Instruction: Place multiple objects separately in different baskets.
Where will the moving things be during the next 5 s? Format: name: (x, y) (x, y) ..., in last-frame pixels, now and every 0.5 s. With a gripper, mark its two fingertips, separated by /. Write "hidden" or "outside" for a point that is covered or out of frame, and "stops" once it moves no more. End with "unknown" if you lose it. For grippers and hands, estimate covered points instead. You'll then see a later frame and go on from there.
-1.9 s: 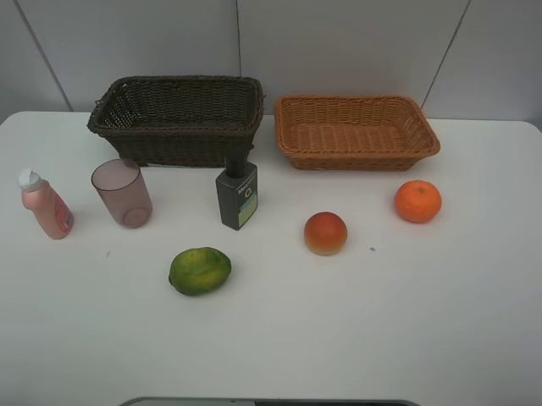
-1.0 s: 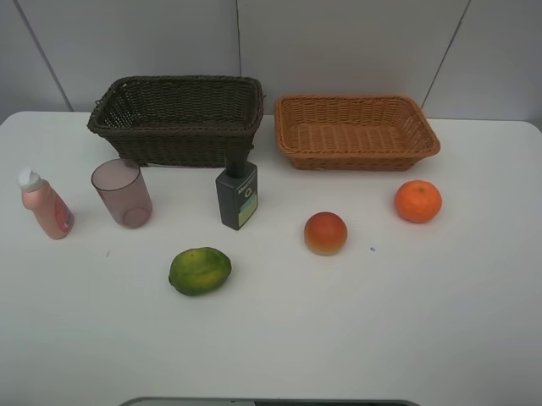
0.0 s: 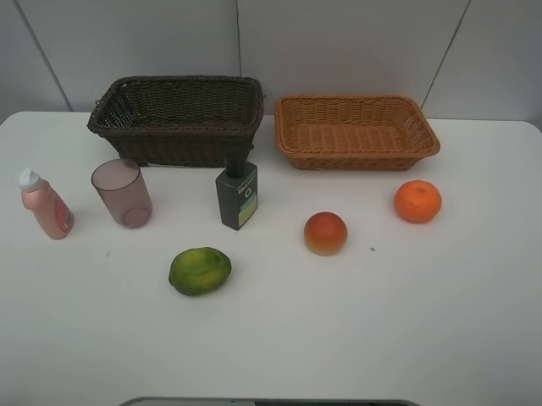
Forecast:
orange: (418, 201) (418, 201) (418, 201) (418, 201) (418, 201) (418, 201) (418, 201) (418, 201) (418, 201) (418, 201) (423, 172)
black robot gripper: outside outside (485, 175)/(540, 179) (438, 190)/(503, 193) (401, 189)/(462, 188) (392, 196)/(449, 194) (384, 208)/(442, 204) (387, 210)/(441, 204) (391, 211)/(440, 205) (392, 211)/(440, 205) (391, 182)/(445, 173)

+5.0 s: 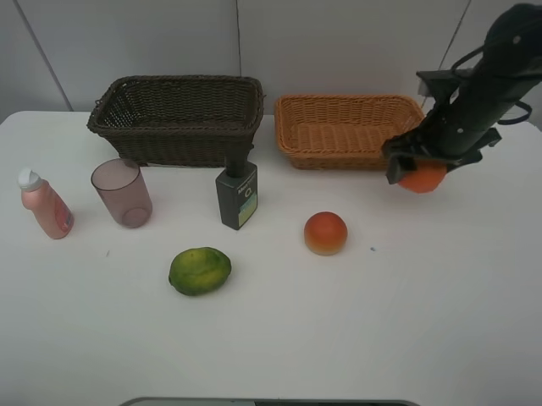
orange: (423, 172) (402, 110) (377, 106) (366, 123) (367, 127) (367, 129) (367, 129) hidden hidden hidden hidden
black robot gripper: (391, 182)/(445, 173) (374, 120)/(425, 110) (353, 116)/(398, 107) (343, 132)/(384, 123) (339, 132)/(387, 125) (347, 110)/(398, 106) (338, 144)/(397, 135) (322, 185)/(389, 172) (303, 194)/(371, 193) (292, 208)/(358, 208) (297, 220)/(362, 219)

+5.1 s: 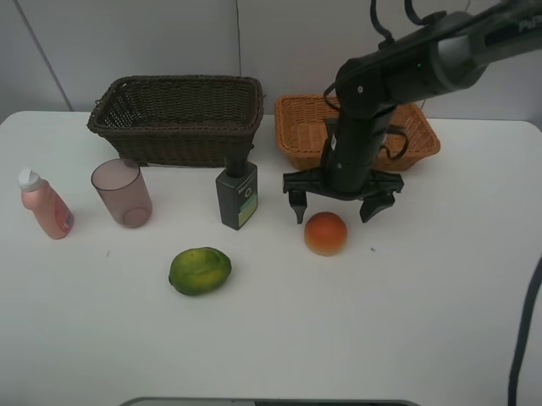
red-yellow peach: (325, 233) (325, 233) (325, 233) (325, 234) (325, 235) (326, 229) (328, 204) (327, 143) (327, 106) (321, 121) (316, 129)
black robot gripper: (300, 223)/(363, 222) (297, 234)/(360, 232) (295, 239)/(356, 238) (298, 244)/(350, 243) (303, 245)/(345, 243) (303, 240)/(345, 237) (303, 217)/(348, 211) (304, 153)/(349, 141) (307, 112)/(348, 107) (302, 128)/(339, 124) (296, 135)/(335, 132)

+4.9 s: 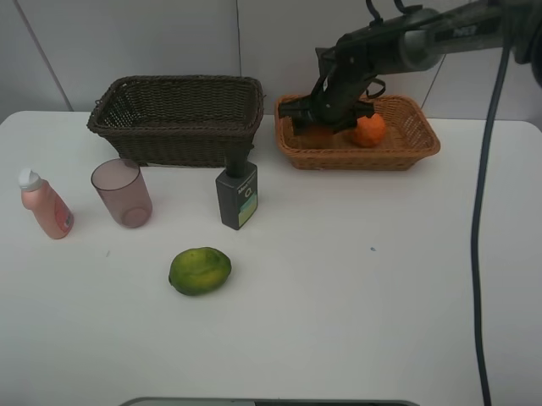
black robot gripper: (297, 134)/(334, 132) (289, 135)/(340, 134) (295, 120)/(352, 118) (264, 132)/(332, 125) (238, 139)/(314, 138) (207, 139)/(285, 146) (198, 138)/(271, 148) (212, 160)/(282, 166) (212, 175)/(280, 183) (216, 186)/(273, 193) (231, 187)/(261, 191)

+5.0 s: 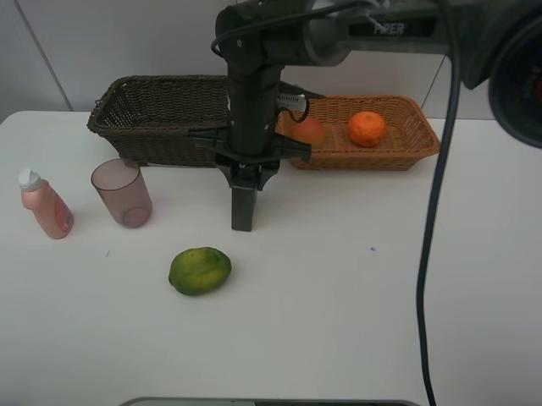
black rectangular bottle: (245, 193) (244, 184) (237, 138) (225, 97) (217, 71) (221, 93) (224, 106) (225, 110) (225, 113) (225, 116) hidden
black robot gripper: (232, 187)/(260, 190) (231, 178)/(259, 181) (221, 134)/(251, 136) (213, 102)/(237, 99) (207, 82)/(227, 76) (212, 103)/(231, 97) (212, 113)/(235, 105) (219, 124)/(242, 111) (229, 138)/(248, 118) (239, 152)/(255, 126) (229, 213)/(243, 181)

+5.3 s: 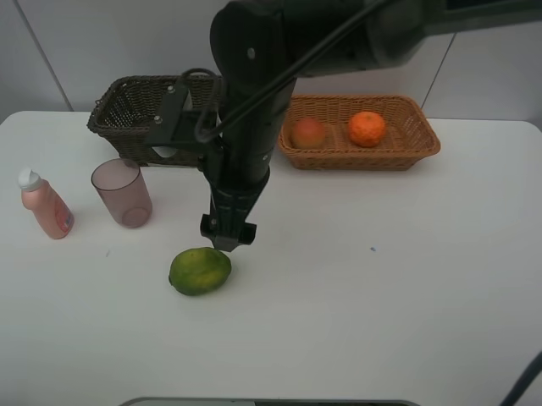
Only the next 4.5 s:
green mango: (200, 271) (200, 271) (200, 271) (200, 271) (200, 271) (200, 271) (200, 271) (199, 264) (240, 197) (299, 139)
black robot gripper: (222, 250)/(235, 216) (200, 279)/(215, 237) (193, 294)/(209, 248) (192, 305)/(208, 256) (189, 308)/(207, 259) (187, 306)/(206, 262) (187, 307)/(206, 263) (184, 298)/(204, 256) (221, 219)/(248, 187) (280, 149)/(313, 128)

